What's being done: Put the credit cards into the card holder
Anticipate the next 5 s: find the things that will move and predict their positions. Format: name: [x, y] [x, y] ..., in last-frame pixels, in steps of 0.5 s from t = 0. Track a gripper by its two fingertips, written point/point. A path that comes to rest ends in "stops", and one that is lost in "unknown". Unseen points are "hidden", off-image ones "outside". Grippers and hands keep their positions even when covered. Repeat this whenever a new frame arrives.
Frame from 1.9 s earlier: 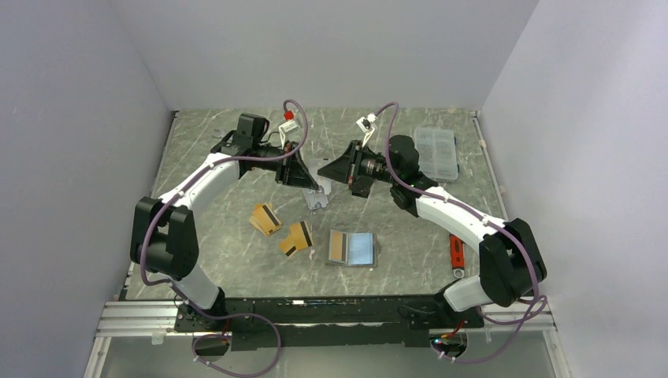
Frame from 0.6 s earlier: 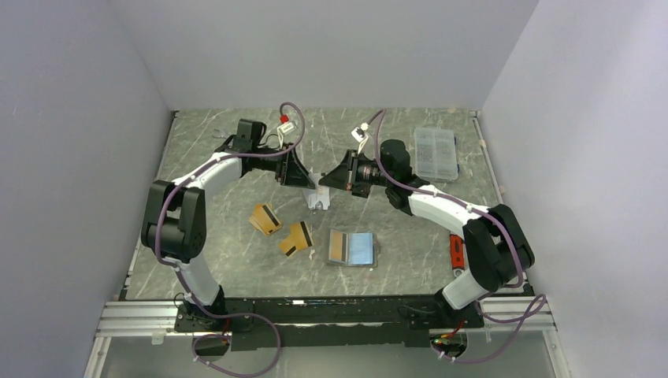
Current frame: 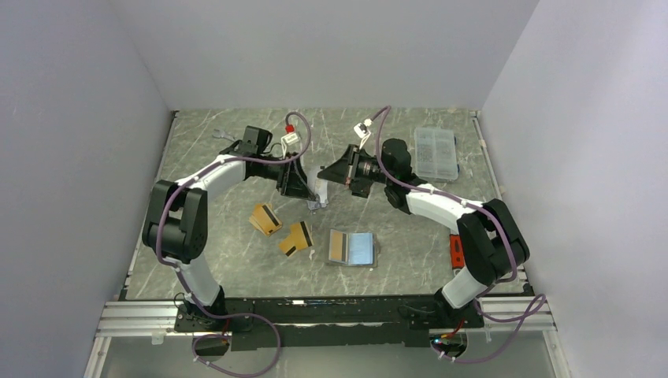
silver card with black stripe: [320, 188] [318, 183] [316, 182] [318, 182] [319, 182] [317, 181] [317, 181] [327, 175] [337, 191] [358, 222] [373, 239]
silver card: [319, 189] [318, 184] [316, 183] [317, 183] [318, 183] [316, 182] [315, 183] [306, 237] [304, 249] stops
robot's left gripper: [316, 193]/[315, 197] [317, 192]/[317, 192] [315, 197]/[315, 197] [315, 198]/[315, 198] [316, 198]/[316, 198] [313, 196]/[313, 196] [311, 193]/[311, 194] [309, 185]/[304, 188] [301, 172]/[306, 197] [317, 195]/[323, 221] [302, 160]/[315, 186]
robot's right gripper: [318, 174]/[319, 174] [320, 171]/[321, 171] [322, 166]/[324, 166] [321, 162]/[322, 162] [322, 163]/[323, 163] [319, 172]/[319, 172] [320, 174]/[320, 174] [333, 168]/[333, 168] [340, 183]/[341, 183] [366, 220]/[366, 220] [378, 233]/[379, 233]

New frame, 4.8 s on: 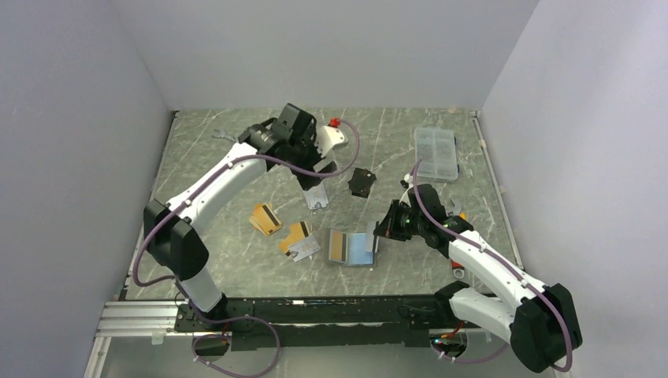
robot's left gripper: [306, 158]/[320, 184] [274, 167]/[294, 187] [276, 182]/[293, 206] [298, 208]/[313, 224] [313, 227]/[326, 239] [316, 232]/[326, 240] stops
robot's right gripper: [375, 231]/[376, 231] [381, 238]/[381, 238] [382, 243]/[382, 243] [383, 243]/[384, 243] [383, 243]/[383, 243] [383, 235]/[383, 235] [383, 237]/[384, 238] [382, 241]/[382, 241] [381, 240]/[381, 240] [376, 237]/[376, 237] [363, 237]/[363, 237]

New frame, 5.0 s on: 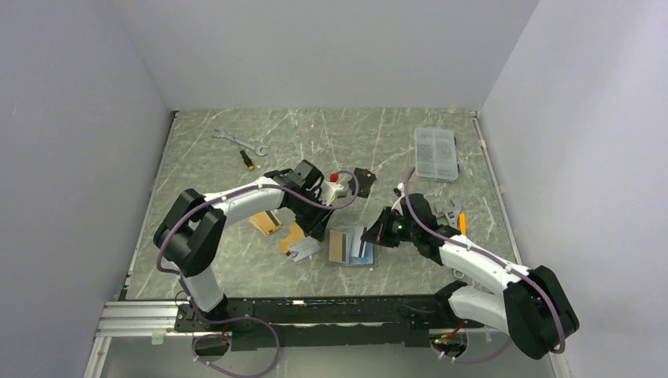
silver card with black stripe: [359, 242] [354, 245] [351, 248] [351, 250] stops
robot's left gripper: [319, 236]/[323, 240] [318, 236]/[321, 240] [321, 251]/[322, 253] [322, 242]/[322, 243] [330, 248]/[330, 250] stops

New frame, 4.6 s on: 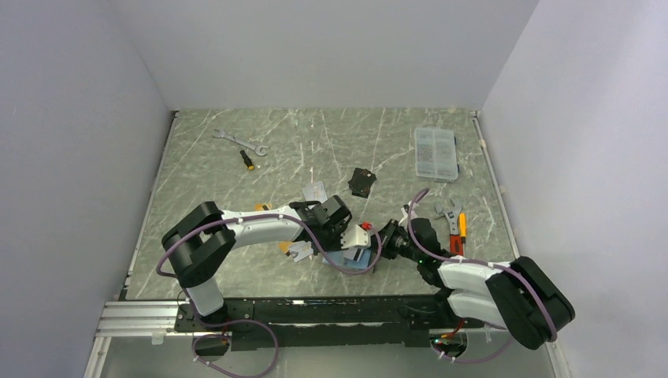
silver card with black stripe: [353, 252] [349, 253] [345, 255] [341, 257] [341, 257] [340, 257] [338, 255] stops
robot's left gripper: [328, 249]/[328, 249] [328, 249]/[328, 249] [328, 250]/[328, 250] [328, 250]/[328, 250] [328, 256]/[328, 256] [328, 256]/[328, 256] [328, 256]/[328, 256] [322, 242]/[323, 245] [325, 249]/[325, 250] [325, 251]/[325, 251] [320, 204]/[323, 214]
robot's right gripper: [361, 241]/[361, 241] [357, 245]/[357, 246] [353, 251]/[353, 251] [348, 249]/[348, 249] [345, 242]/[356, 248] [358, 252]/[358, 252] [349, 251]/[349, 251] [350, 252]/[350, 252] [348, 253]/[348, 253] [346, 253]/[347, 253] [360, 208]/[370, 213]

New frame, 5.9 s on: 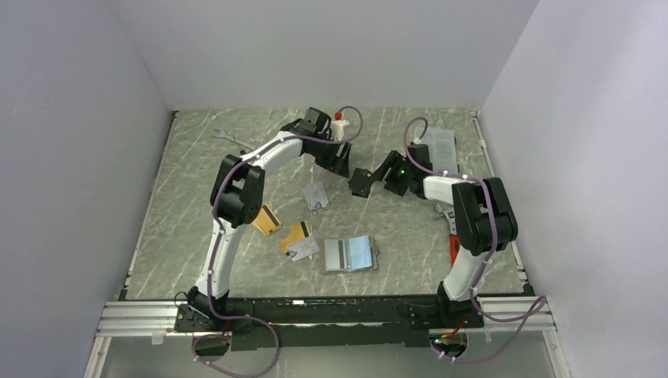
black card: [361, 182] [361, 182] [361, 183] [361, 185] [358, 190] [355, 196] [353, 200] stops
stack of black cards: [362, 183] [362, 183] [361, 184] [361, 186] [358, 191] [355, 196] stops
robot's left gripper: [337, 170]/[349, 176] [332, 182]/[343, 186] [298, 156]/[309, 161] [291, 167]/[301, 172] [289, 172]/[300, 178] [308, 182]/[318, 189] [333, 185]/[341, 197] [335, 187]/[342, 199] [340, 188]/[346, 200] [340, 187]/[346, 200] [323, 162]/[332, 178]
robot's right gripper: [372, 176]/[385, 185] [364, 147]/[381, 154] [349, 165]/[368, 166] [352, 176]/[369, 176] [345, 190]/[362, 190] [361, 180]/[381, 185] [363, 201]/[376, 212] [360, 202]/[366, 212] [362, 202]/[366, 210] [364, 204]/[364, 205] [366, 203]/[366, 204]

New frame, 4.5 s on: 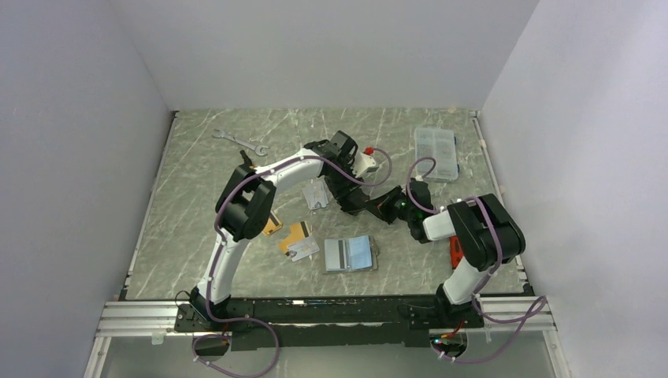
black card: [354, 202] [353, 202] [339, 203] [330, 218] [329, 225] [325, 228] [325, 225] [329, 219] [337, 213] [371, 240] [379, 246]
robot's left gripper: [339, 187]/[345, 200] [321, 157]/[330, 174] [310, 172]/[318, 190] [323, 214]/[323, 229] [324, 225]/[324, 226] [323, 228]/[322, 229] [325, 228]/[325, 228] [328, 218]/[328, 218] [327, 215]/[326, 223] [320, 245]/[320, 254] [323, 246]/[322, 254]
robot's right gripper: [364, 203]/[364, 203] [366, 204]/[366, 204] [348, 199]/[348, 199] [338, 213]/[338, 213] [338, 219]/[338, 219] [332, 220]/[332, 220] [328, 218]/[329, 216] [330, 217]/[330, 216] [341, 213]/[341, 213] [373, 242]/[373, 242] [381, 246]/[381, 246]

